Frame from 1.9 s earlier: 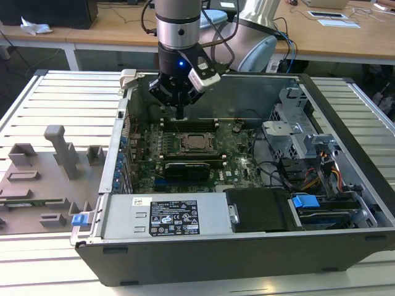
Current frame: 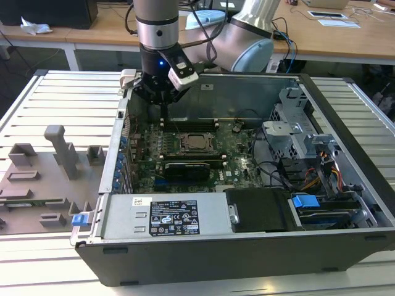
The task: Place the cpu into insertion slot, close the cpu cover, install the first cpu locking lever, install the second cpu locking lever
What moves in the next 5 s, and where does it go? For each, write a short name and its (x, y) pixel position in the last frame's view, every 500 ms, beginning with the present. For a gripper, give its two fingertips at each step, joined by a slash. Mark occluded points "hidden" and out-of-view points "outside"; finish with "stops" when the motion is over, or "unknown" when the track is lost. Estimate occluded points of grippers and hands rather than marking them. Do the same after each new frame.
metal CPU locking lever: (177, 126) (177, 126) (178, 126) (183, 126) (192, 126) stops
gripper: (164, 115)/(164, 115) (166, 114)/(166, 115) (171, 115)/(170, 115) (176, 115)/(175, 115) (182, 115)/(182, 115) (184, 117)/(184, 117) (184, 118)/(184, 118) (184, 119)/(184, 119) (184, 119)/(184, 119) (184, 120)/(184, 120) (184, 123)/(184, 123)

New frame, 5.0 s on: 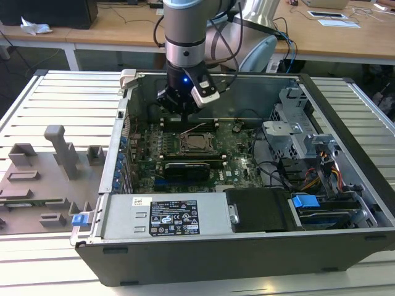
gripper: (184, 123)/(184, 123) (184, 125)/(184, 125) (184, 126)/(183, 126) (184, 128)/(183, 128) (184, 129)/(183, 129) (183, 130)/(183, 130) (185, 130)/(185, 130) (191, 130)/(191, 130) (196, 131)/(196, 131) (198, 132)/(198, 132) (200, 133)/(200, 133)

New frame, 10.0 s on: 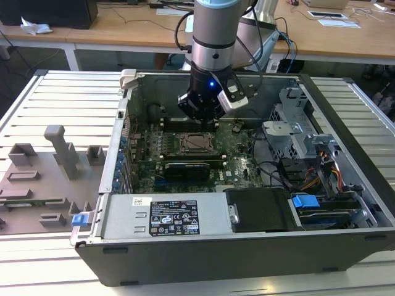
metal CPU locking lever: (193, 144) (193, 144) (193, 144) (193, 145) (194, 147) (194, 150) stops
gripper: (203, 130)/(203, 130) (203, 133)/(203, 133) (205, 142)/(204, 142) (203, 143)/(203, 143) (197, 144)/(197, 144) (188, 149)/(188, 149) (184, 153)/(184, 153) (182, 153)/(182, 153) (178, 152)/(178, 152) stops

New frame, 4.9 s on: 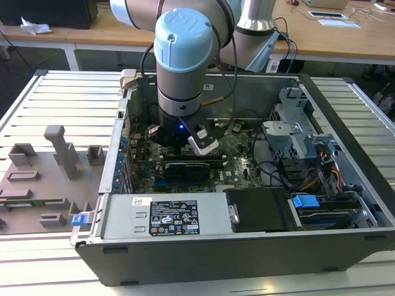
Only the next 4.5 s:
gripper: (177, 151)/(177, 151) (177, 152)/(177, 152) (177, 150)/(177, 150) (189, 148)/(189, 148) (197, 142)/(197, 142) (198, 140)/(198, 140) (198, 138)/(198, 138) (199, 134)/(199, 134) (199, 130)/(199, 130) (200, 126)/(199, 126)

